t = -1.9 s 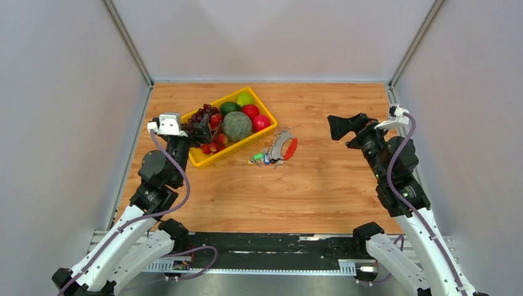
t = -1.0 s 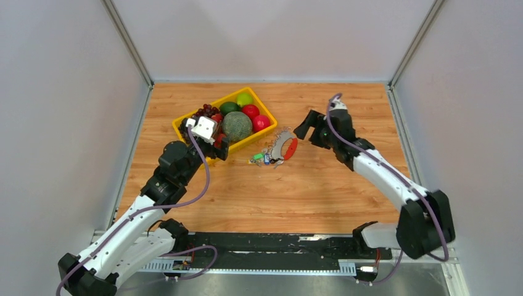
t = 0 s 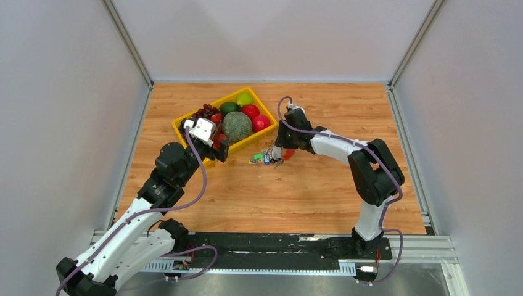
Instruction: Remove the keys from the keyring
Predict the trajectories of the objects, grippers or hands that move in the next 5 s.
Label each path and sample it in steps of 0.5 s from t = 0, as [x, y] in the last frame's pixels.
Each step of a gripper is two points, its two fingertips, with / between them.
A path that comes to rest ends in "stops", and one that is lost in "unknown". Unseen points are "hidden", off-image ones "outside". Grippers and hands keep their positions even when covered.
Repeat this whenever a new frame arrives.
grey keyring with red handle: [284, 146] [281, 147] [281, 145] [282, 144] [279, 142] [276, 138] [274, 133] [269, 131] [259, 134] stops
key with black tag: [275, 161] [275, 161] [275, 160] [274, 158] [268, 154] [265, 158] [263, 157] [260, 155] [245, 155] stops
robot's left gripper: [208, 123]/[231, 136] [208, 124]/[232, 137] [209, 124]/[232, 137] [210, 124]/[233, 138] [217, 126]/[238, 141] [231, 133]/[248, 153] [243, 141]/[253, 166] [247, 144]/[255, 171] [244, 141]/[253, 161] [244, 143]/[251, 158] [248, 152]/[251, 158]
robot's right gripper: [276, 143]/[283, 144] [269, 144]/[276, 143] [277, 140]/[279, 139] [288, 144]/[288, 144] [291, 133]/[291, 133] [283, 125]/[283, 125] [278, 124]/[278, 124] [274, 121]/[274, 121] [265, 123]/[265, 123] stops

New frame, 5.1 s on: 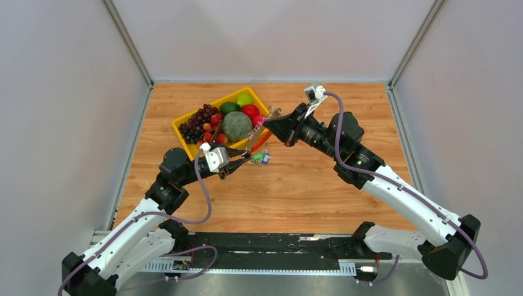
grey keyring with red handle: [260, 134] [266, 138] [234, 172] [261, 182] [265, 167] [251, 188] [265, 183] [265, 189] [268, 192] stops
key with black tag: [247, 155] [248, 154] [246, 156] [253, 167] hidden hidden hidden [259, 175] [260, 177] stops
robot's left gripper: [248, 151]/[251, 158] [248, 154]/[248, 154] [247, 155]/[247, 155] [257, 167]/[257, 167] [248, 159]/[248, 159] [251, 162]/[251, 162] [254, 169]/[254, 169] [258, 172]/[258, 172] [259, 173]/[259, 173] [252, 171]/[252, 171] [256, 175]/[256, 175]
robot's right gripper: [265, 122]/[265, 122] [273, 126]/[273, 126] [277, 149]/[285, 144] [269, 162]/[277, 153] [272, 174]/[277, 163] [271, 178]/[273, 169] [268, 180]/[269, 172] [264, 186]/[264, 181] [263, 184]/[263, 184] [269, 185]/[269, 184] [270, 186]/[270, 175]

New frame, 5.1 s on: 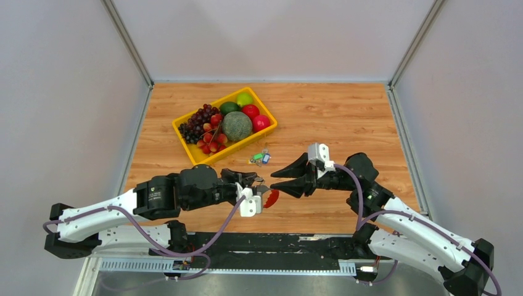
robot's left gripper: [256, 176]/[256, 176] [258, 178]/[258, 178] [257, 178]/[257, 178] [254, 179]/[254, 179] [259, 180]/[259, 180] [254, 170]/[254, 170] [253, 171]/[253, 171] [249, 168]/[249, 168] [256, 178]/[256, 178] [260, 181]/[260, 181] [261, 182]/[261, 182]
robot's right gripper: [270, 185]/[270, 175] [266, 187]/[266, 181] [263, 186]/[263, 186] [269, 185]/[269, 185] [269, 184]/[269, 184] [265, 185]/[265, 185] [255, 184]/[255, 182] [264, 188]/[265, 176] [266, 192]/[266, 185] [266, 197]/[265, 191] [265, 195]/[265, 187]

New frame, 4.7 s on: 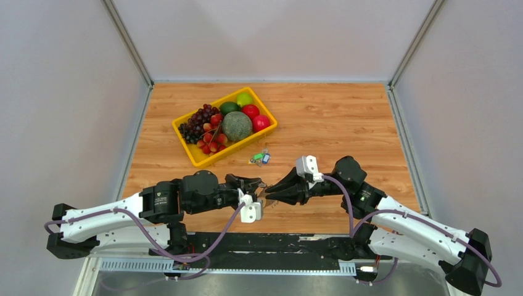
grey keyring with red handle: [266, 197] [267, 197] [267, 195] [262, 200] [258, 186] [254, 202] [254, 211] [257, 213] [260, 208] [261, 210] [256, 214]
key with black tag: [260, 184] [260, 184] [260, 182] [255, 177] [250, 177] [251, 185] stops
robot's left gripper: [261, 182]/[261, 182] [261, 182]/[261, 182] [260, 180]/[260, 180] [254, 174]/[254, 174] [251, 175]/[251, 175] [252, 181]/[252, 181] stops
robot's right gripper: [265, 196]/[265, 191] [265, 193]/[265, 186] [261, 190]/[261, 190] [257, 183]/[257, 183] [264, 188]/[265, 176] [266, 180]/[268, 170] [262, 190]/[262, 180] [261, 194]/[259, 185] [258, 195]/[257, 187] [257, 198]/[255, 191] [255, 196]/[255, 196]

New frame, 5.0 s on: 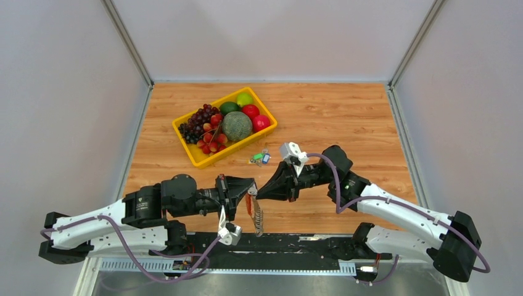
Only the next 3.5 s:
grey keyring with red handle: [255, 214] [259, 196] [271, 184] [284, 172] [296, 164] [300, 167] [298, 162] [299, 150]
key with black tag: [253, 189] [248, 187] hidden hidden hidden hidden [257, 160] [257, 159]
robot's left gripper: [254, 182]/[254, 182] [251, 181]/[251, 181] [250, 176]/[250, 176] [246, 158]/[246, 158] [246, 154]/[246, 154] [251, 155]/[264, 159] [238, 141]/[260, 145] [220, 157]/[243, 156]
robot's right gripper: [255, 196]/[255, 196] [258, 184]/[258, 184] [259, 178]/[259, 178] [289, 156]/[289, 156] [301, 156]/[301, 156] [303, 157]/[303, 157] [306, 146]/[306, 146] [292, 125]/[303, 125]

